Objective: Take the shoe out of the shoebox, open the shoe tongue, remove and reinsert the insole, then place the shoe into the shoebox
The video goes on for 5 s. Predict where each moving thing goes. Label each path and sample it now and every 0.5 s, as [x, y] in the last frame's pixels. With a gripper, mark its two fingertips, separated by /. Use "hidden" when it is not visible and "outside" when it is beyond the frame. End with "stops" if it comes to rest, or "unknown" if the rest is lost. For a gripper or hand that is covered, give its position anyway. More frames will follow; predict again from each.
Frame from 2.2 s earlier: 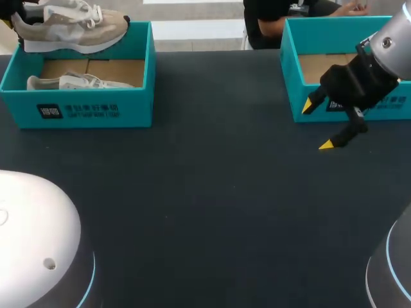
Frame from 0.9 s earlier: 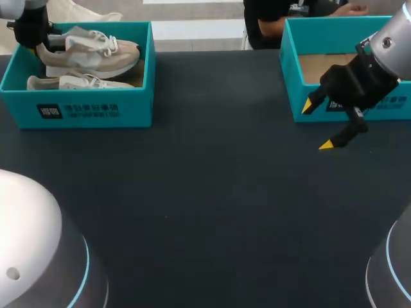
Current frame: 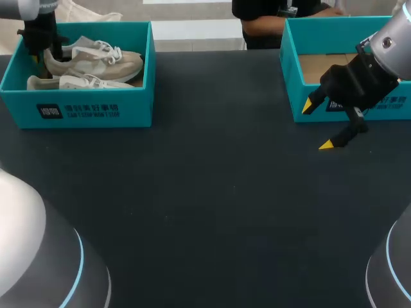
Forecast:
white sneaker with black logo: [82, 93] [82, 93] [82, 93] [82, 93] [82, 93] [82, 93] [82, 92] [66, 64] [55, 41] [64, 43] [86, 63]
robot's left gripper: [55, 66]/[40, 64] [57, 53]/[39, 51] [47, 62]/[21, 61] [37, 78]/[18, 77] [36, 89]/[21, 88] [40, 97]/[22, 96] [35, 101]/[29, 100] [18, 70]/[13, 69] [0, 39]/outside [5, 41]/outside [24, 64]/[18, 63]

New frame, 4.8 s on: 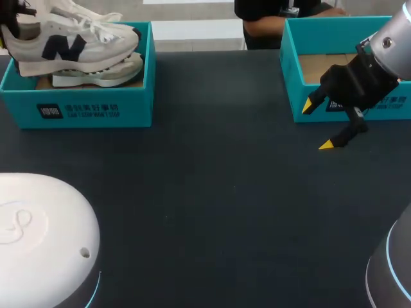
white sneaker with black logo: [69, 45] [112, 89] [131, 104] [150, 119] [171, 138] [192, 160] [213, 182] [221, 190] stops
black insole: hidden hidden hidden [157, 130] [170, 143] [191, 163] [212, 184] [220, 192] stops
robot's left gripper: [11, 50]/[5, 49] [50, 93]/[44, 92] [72, 114]/[66, 113] [74, 117]/[67, 117] [119, 142]/[113, 142] [145, 165]/[139, 164] [159, 184]/[153, 184] [165, 192]/[156, 192] [175, 173]/[140, 177] [152, 158]/[116, 170] [138, 152]/[106, 174]

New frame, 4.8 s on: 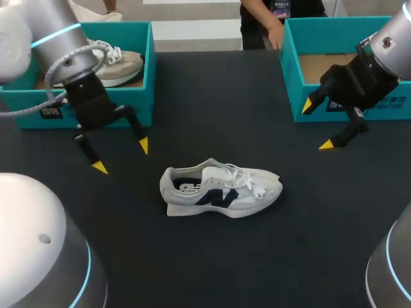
robot's left gripper: [144, 156]/[110, 174] [133, 147]/[106, 175] [130, 150]/[111, 181] [133, 174]/[125, 205] [135, 178]/[130, 209] [152, 181]/[151, 211] [170, 179]/[172, 208] [181, 183]/[184, 208] stops
robot's right gripper: [321, 150]/[306, 118] [321, 150]/[306, 118] [321, 150]/[306, 118] [321, 150]/[306, 118] [321, 150]/[306, 118] [321, 150]/[306, 118] [321, 150]/[306, 118] [321, 150]/[306, 118] [321, 150]/[306, 118] [290, 153]/[270, 122] [255, 153]/[233, 127]

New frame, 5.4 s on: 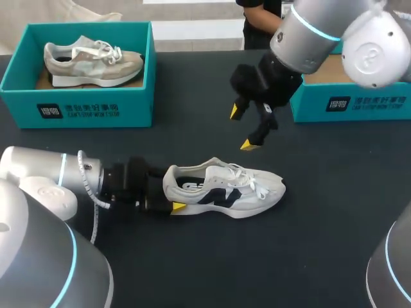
robot's right gripper: [244, 151]/[235, 124] [223, 157]/[231, 131] [197, 173]/[222, 153] [197, 171]/[231, 159] [201, 173]/[237, 168] [207, 184]/[227, 181] [223, 174]/[223, 174] [246, 163]/[246, 163] [263, 166]/[263, 165] [261, 177]/[271, 167] [239, 155]/[264, 130]

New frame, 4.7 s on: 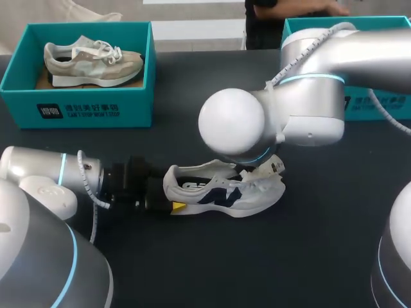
black insole: [222, 191] [222, 191] [222, 191] [222, 191] [222, 191] [222, 191] [222, 191] [222, 191] [223, 189] [219, 182] [209, 174]
robot's right gripper: [257, 166]/[274, 151] [225, 152]/[249, 124] [215, 149]/[230, 117] [216, 174]/[219, 151] [203, 163]/[203, 163] [204, 184]/[204, 184] [214, 185]/[214, 185] [210, 191]/[213, 179] [212, 189]/[212, 189] [224, 173]/[224, 173] [196, 162]/[196, 162]

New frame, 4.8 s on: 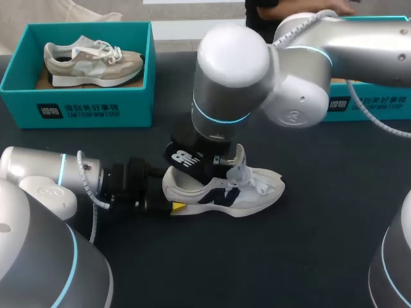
black insole: [211, 175] [205, 173] [199, 171] [199, 171] [199, 171] [199, 171] [198, 172] [194, 154] [186, 129] [183, 109] [191, 98]
robot's right gripper: [208, 165]/[208, 165] [189, 168]/[190, 162] [193, 180]/[195, 160] [189, 174]/[192, 155] [189, 167]/[190, 151] [180, 170]/[180, 163] [179, 172]/[178, 170] [172, 157]/[171, 156] [163, 116]/[163, 115] [162, 103]/[162, 103] [177, 76]/[177, 76]

